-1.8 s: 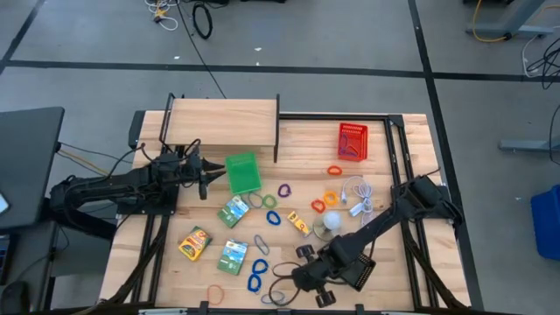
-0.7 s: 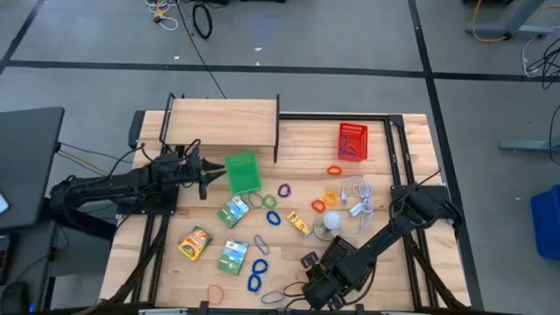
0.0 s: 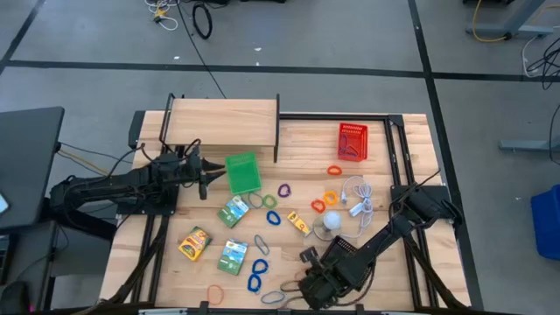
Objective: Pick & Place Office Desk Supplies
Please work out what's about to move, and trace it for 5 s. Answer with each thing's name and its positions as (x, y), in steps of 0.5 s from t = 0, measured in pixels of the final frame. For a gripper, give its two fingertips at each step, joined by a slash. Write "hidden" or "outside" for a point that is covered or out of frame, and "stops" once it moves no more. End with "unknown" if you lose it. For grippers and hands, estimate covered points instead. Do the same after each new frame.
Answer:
orange rubber band: (304, 279) hidden hidden hidden hidden hidden hidden hidden hidden hidden (348, 142)
robot's right gripper: (305, 276)/(304, 276) (272, 279)/(272, 279) (249, 262)/(249, 262) (256, 200)/(256, 200) (306, 170)/(306, 170) (334, 151)/(334, 151) (348, 144)/(348, 143) (348, 141)/(349, 139) (347, 135)/(352, 127) (312, 151)/(315, 140) (298, 198)/(298, 186)

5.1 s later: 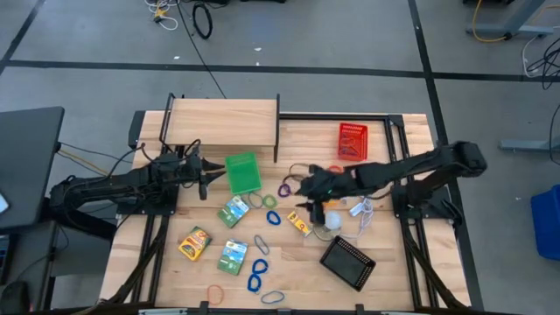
grey rubber band: (262, 244) (262, 244) (262, 244) hidden hidden (262, 244) hidden hidden (261, 218) (308, 162) hidden
robot's right gripper: (296, 205)/(296, 193) (287, 216)/(286, 204) (272, 232)/(268, 220) (264, 248)/(262, 236) (261, 248)/(260, 236) (262, 246)/(262, 235) (262, 244)/(262, 244) (251, 236)/(251, 236) (261, 214)/(261, 214) (312, 158)/(312, 158) (345, 136)/(345, 136)

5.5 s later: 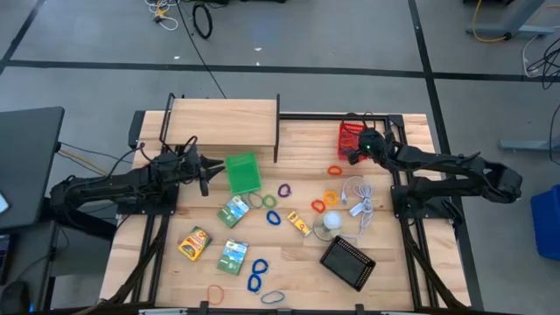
robot's right gripper: (360, 140)/(361, 140) (353, 140)/(361, 135) (324, 151)/(330, 142) (284, 193)/(285, 182) (263, 209)/(261, 199) (259, 212)/(256, 201) (259, 214)/(256, 205) (258, 215)/(258, 214) (258, 230)/(258, 230) (260, 216)/(258, 208) (261, 216)/(258, 206)

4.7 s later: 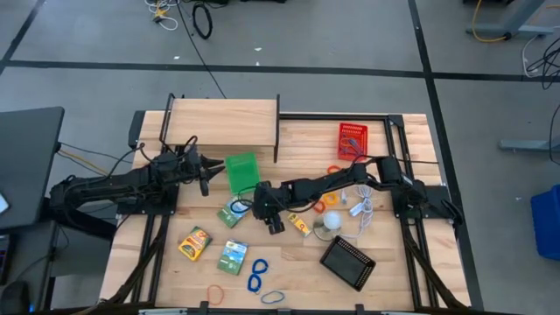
robot's right gripper: (260, 217)/(256, 206) (261, 216)/(259, 207) (262, 221)/(261, 219) (262, 228)/(262, 228) (261, 221)/(258, 213) (262, 221)/(259, 215) (261, 218)/(260, 218) (258, 221)/(258, 221) (261, 216)/(261, 216) (267, 198)/(267, 198) (294, 172)/(294, 172)

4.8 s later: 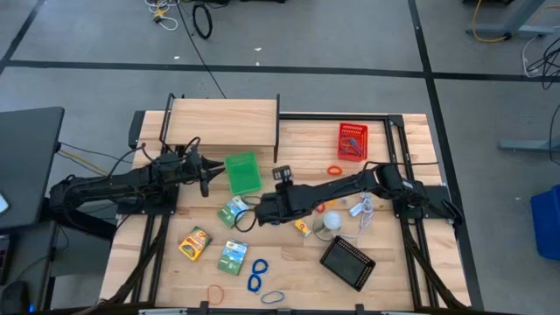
grey rubber band: hidden hidden hidden hidden (280, 182) (307, 163) hidden hidden hidden hidden hidden
robot's right gripper: (283, 183)/(283, 183) (302, 161)/(302, 161) (275, 182)/(275, 182) (248, 205)/(248, 205) (279, 183)/(279, 183) (312, 163)/(312, 163) (333, 140)/(333, 140) (356, 134)/(356, 134) (348, 139)/(348, 139) (341, 143)/(346, 139) (327, 144)/(333, 136)

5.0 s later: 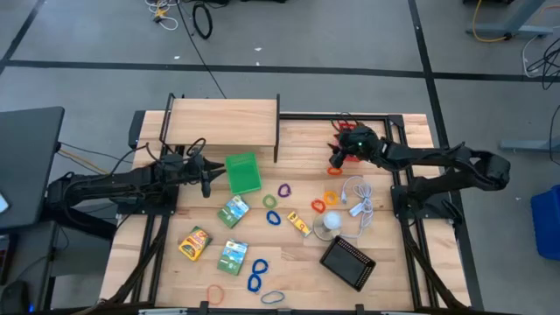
purple hair tie: (284, 190) (284, 190) hidden hidden hidden hidden (269, 237) (287, 238) (322, 250) hidden hidden
robot's right gripper: (327, 144)/(333, 136) (300, 177)/(302, 166) (285, 198)/(283, 187) (287, 200)/(285, 190) (286, 202)/(284, 196) (285, 207)/(285, 207) (272, 231)/(272, 230) (289, 248)/(289, 248) (326, 259)/(326, 259) (346, 266)/(346, 266) (346, 270)/(346, 263)

